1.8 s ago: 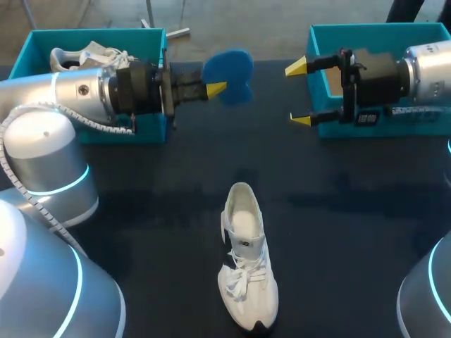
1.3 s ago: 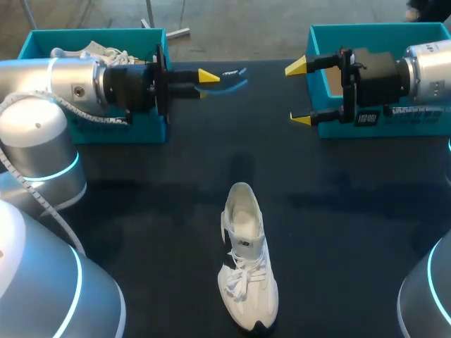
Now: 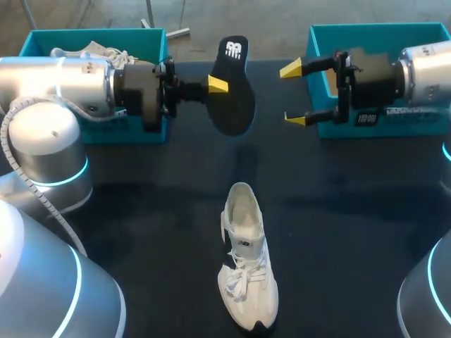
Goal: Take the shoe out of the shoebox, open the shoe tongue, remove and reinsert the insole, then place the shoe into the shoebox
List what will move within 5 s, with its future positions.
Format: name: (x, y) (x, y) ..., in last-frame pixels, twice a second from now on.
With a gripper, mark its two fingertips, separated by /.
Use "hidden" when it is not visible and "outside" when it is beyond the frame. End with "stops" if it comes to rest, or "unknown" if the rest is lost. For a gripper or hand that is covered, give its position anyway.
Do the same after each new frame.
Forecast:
black and blue insole: (232, 88) (237, 89) (242, 90) (245, 90) (246, 90) (246, 90) (246, 92) (246, 93) (246, 94) (246, 96) (248, 99)
robot's left gripper: (227, 89)/(227, 91) (234, 92)/(233, 94) (237, 90)/(237, 92) (240, 90)/(240, 92) (241, 90)/(241, 92) (242, 90)/(241, 92) (241, 92)/(241, 94) (241, 93)/(241, 95) (242, 94)/(241, 96) (242, 94)/(241, 99) (228, 85)/(219, 110)
robot's right gripper: (279, 78)/(283, 115) (257, 84)/(263, 112) (252, 93)/(256, 109) (249, 98)/(252, 110) (248, 99)/(250, 109) (247, 102)/(249, 110) (247, 103)/(248, 107) (247, 104)/(248, 111) (247, 103)/(249, 110) (248, 106)/(248, 108) (252, 110)/(252, 111)

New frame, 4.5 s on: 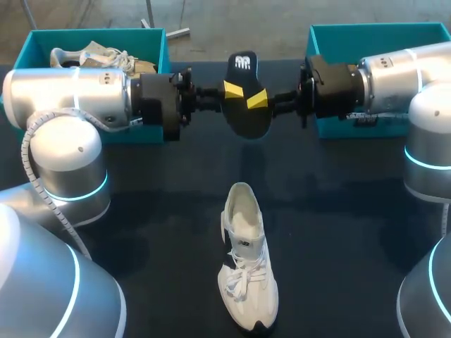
black and blue insole: (246, 96) (248, 99) (251, 101) (262, 105) (274, 110) (276, 112) (271, 116) (265, 121) (259, 128) (254, 135) (254, 139)
robot's left gripper: (242, 94)/(241, 99) (228, 85)/(219, 110) (213, 84)/(199, 110) (217, 99)/(196, 129) (203, 124)/(178, 161) (203, 125)/(178, 163) (195, 155)/(173, 192) (198, 155)/(176, 191) (188, 173)/(169, 207) (190, 188)/(176, 222) (196, 196)/(183, 229)
robot's right gripper: (248, 106)/(248, 108) (252, 110)/(252, 111) (253, 110)/(253, 112) (264, 112)/(264, 113) (277, 127)/(278, 127) (277, 127)/(278, 128) (271, 140)/(271, 140) (267, 141)/(267, 141) (258, 158)/(259, 158) (252, 162)/(253, 162) (253, 167)/(253, 166)

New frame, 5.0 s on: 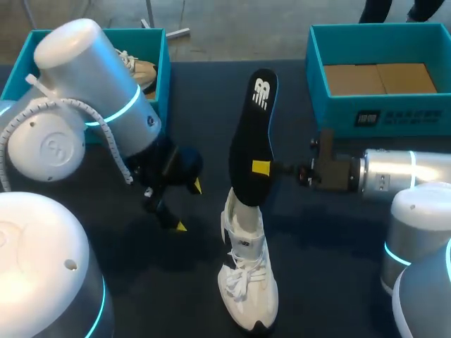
black and blue insole: (254, 139) (254, 146) (253, 148) (253, 151) (253, 153) (254, 156) (256, 162) (255, 170) (253, 176) (250, 182) (248, 179)
robot's left gripper: (196, 196)/(183, 229) (200, 204)/(190, 237) (201, 206)/(192, 238) (204, 208)/(196, 241) stops
robot's right gripper: (253, 167)/(253, 166) (253, 174)/(253, 173) (252, 176)/(252, 175) (254, 177)/(254, 177) (254, 182)/(254, 182) (252, 181)/(252, 181) (254, 188)/(254, 188) (252, 195)/(252, 195) (250, 202)/(250, 202) (246, 207)/(246, 206) (245, 205)/(245, 205)

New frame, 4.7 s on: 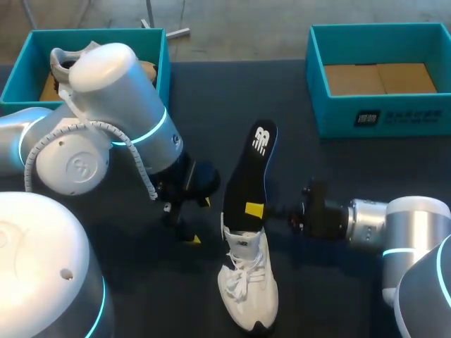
black and blue insole: (249, 184) (248, 176) (248, 167) (246, 159) (242, 154) (242, 156) (242, 160) (242, 164) (242, 167) (242, 172) (243, 179)
robot's right gripper: (246, 208)/(246, 208) (246, 200)/(246, 199) (246, 189)/(246, 188) (244, 186)/(244, 185) (240, 179)/(240, 179) (241, 181)/(241, 180) (240, 184)/(240, 184) (237, 187)/(237, 186) (241, 191)/(242, 191) (242, 194)/(243, 193) (244, 202)/(244, 202)

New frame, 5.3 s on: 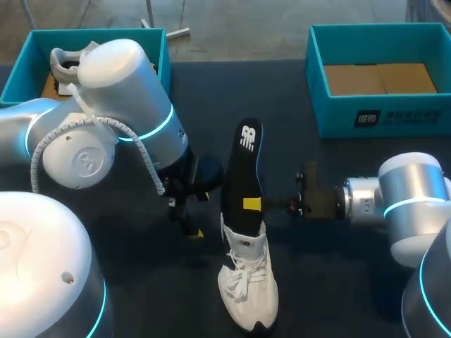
black and blue insole: (243, 183) (243, 187) (243, 191) (242, 194) (238, 195) (236, 194) (237, 193) (239, 192) (239, 190) stops
robot's right gripper: (243, 204)/(243, 204) (243, 207)/(243, 206) (246, 216)/(246, 216) (243, 219)/(244, 218) (240, 218)/(240, 218) (238, 217)/(239, 216) (240, 215)/(241, 214) (241, 211)/(241, 210) (239, 205)/(239, 204) (235, 199)/(236, 198) (234, 194)/(235, 194)

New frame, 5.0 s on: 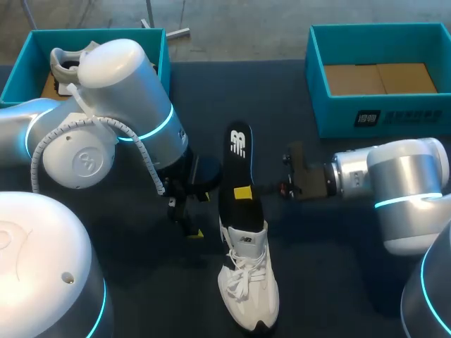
black and blue insole: (240, 187) (240, 188) (241, 196) (242, 203) (243, 211) (244, 209) (244, 208) (245, 210) (245, 220) stops
robot's right gripper: (234, 194)/(235, 194) (235, 197)/(235, 197) (237, 205)/(237, 204) (238, 213)/(238, 212) (239, 222)/(239, 222) (238, 225)/(239, 223) (237, 215)/(237, 214) (240, 211)/(240, 210) (241, 224)/(241, 223) (240, 226)/(240, 225) (240, 216)/(241, 213)

